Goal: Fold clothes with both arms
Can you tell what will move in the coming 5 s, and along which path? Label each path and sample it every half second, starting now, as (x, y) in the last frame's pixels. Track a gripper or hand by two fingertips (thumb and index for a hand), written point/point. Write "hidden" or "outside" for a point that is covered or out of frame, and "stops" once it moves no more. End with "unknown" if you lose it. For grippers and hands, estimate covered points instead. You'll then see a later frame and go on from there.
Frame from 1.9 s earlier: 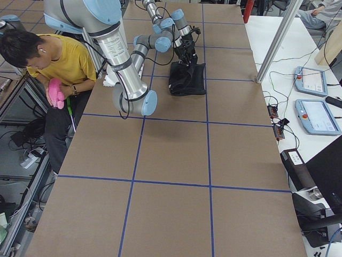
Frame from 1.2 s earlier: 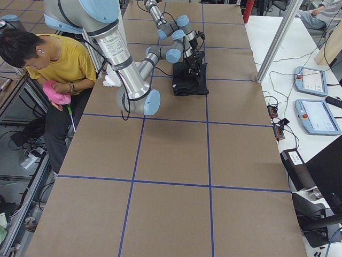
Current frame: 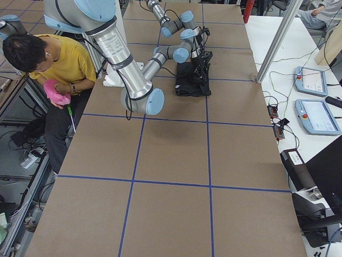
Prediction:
hand on the left: (53, 100)/(62, 108) (51, 97)/(60, 107) (50, 95)/(58, 105) (49, 92)/(56, 103) (49, 91)/(55, 102) (49, 91)/(54, 101) (49, 90)/(54, 101) (47, 92)/(57, 103) (46, 92)/(52, 103) (45, 92)/(49, 103) outside
hand on the right: (55, 84)/(55, 89) (57, 84)/(57, 89) (58, 84)/(58, 90) (60, 84)/(60, 90) (60, 85)/(60, 91) (61, 85)/(61, 91) (59, 84)/(58, 90) (52, 81)/(50, 85) outside outside (52, 80)/(50, 84)
robot's left gripper: (204, 57)/(205, 59) (207, 50)/(207, 54) (207, 49)/(207, 54) (207, 49)/(207, 53) (204, 47)/(203, 50) (203, 46)/(202, 49) (202, 45)/(201, 49) (201, 33)/(199, 38) (204, 11)/(200, 17) outside/(200, 4) outside
robot's right gripper: (206, 74)/(203, 79) (199, 65)/(194, 74) (188, 70)/(185, 76) (190, 76)/(190, 76) (207, 76)/(207, 76) (222, 79)/(222, 79) (223, 78)/(223, 78) (220, 80)/(219, 86) (210, 95)/(210, 106) (200, 128)/(203, 142) (178, 157)/(179, 175)

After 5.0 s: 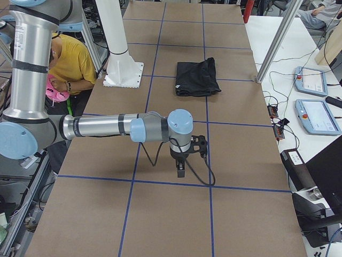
pink plush toy: (55, 89) (54, 91) (54, 93) (53, 94) (52, 94) (51, 95) (51, 93) (50, 95) (50, 97) (50, 101) (51, 106)
hand on the right: (52, 80)/(50, 84) (52, 82)/(51, 86) (53, 84)/(52, 89) (53, 86)/(52, 90) (52, 86)/(51, 90) (51, 87)/(50, 90) (49, 86)/(47, 90) (45, 86)/(43, 89) (43, 88)/(40, 92) (43, 93)/(40, 97) (44, 100)/(41, 104)
robot's left gripper: outside outside outside outside stops
robot's right gripper: (176, 158)/(177, 177) (171, 163)/(170, 181) (172, 163)/(171, 181) (172, 163)/(171, 181) (171, 164)/(169, 183) (171, 162)/(169, 181) (172, 161)/(170, 180) stops

